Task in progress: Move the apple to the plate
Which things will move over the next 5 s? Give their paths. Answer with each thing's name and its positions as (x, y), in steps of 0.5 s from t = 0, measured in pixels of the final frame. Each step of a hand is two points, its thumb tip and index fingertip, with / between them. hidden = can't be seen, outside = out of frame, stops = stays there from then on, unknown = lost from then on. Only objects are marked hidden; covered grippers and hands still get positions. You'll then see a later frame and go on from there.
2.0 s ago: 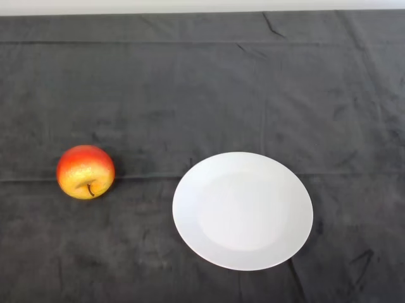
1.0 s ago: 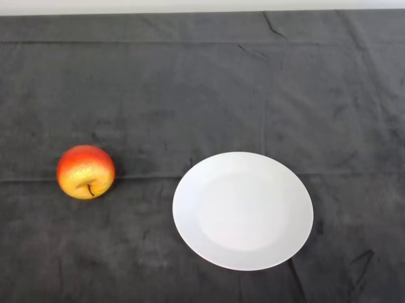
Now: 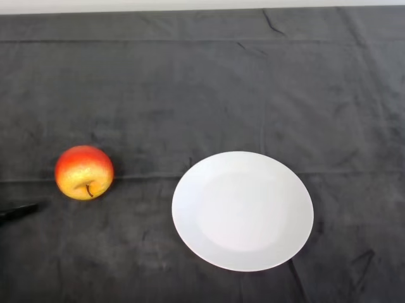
red and yellow apple: (85, 172) (85, 172) (85, 172) (92, 170) (99, 173) (99, 173) (103, 167) (135, 141) (180, 147) (211, 170) (229, 184)
black five-fingered robot hand: (39, 206)/(0, 120) (79, 210)/(0, 116) (112, 203)/(42, 106) (122, 203)/(65, 106) (126, 199)/(113, 143) (126, 199)/(113, 143) (128, 195)/(116, 138) (159, 173)/(150, 109) (200, 180)/(198, 114) (226, 205)/(232, 140) (243, 219)/(254, 153)

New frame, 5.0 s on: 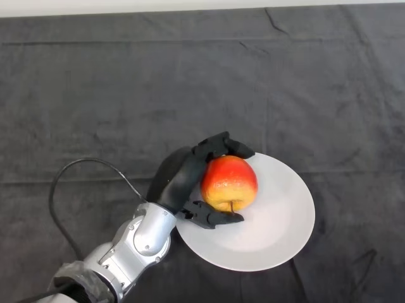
red and yellow apple: (229, 184) (237, 182) (249, 165) (253, 199) (246, 213) (237, 193) (208, 177) (206, 200) (204, 204) stops
black five-fingered robot hand: (243, 219)/(254, 153) (251, 220)/(255, 133) (245, 220)/(237, 105) (196, 206)/(185, 92) (148, 205)/(111, 80) (101, 189)/(27, 73) (56, 181)/(0, 73) outside outside outside outside

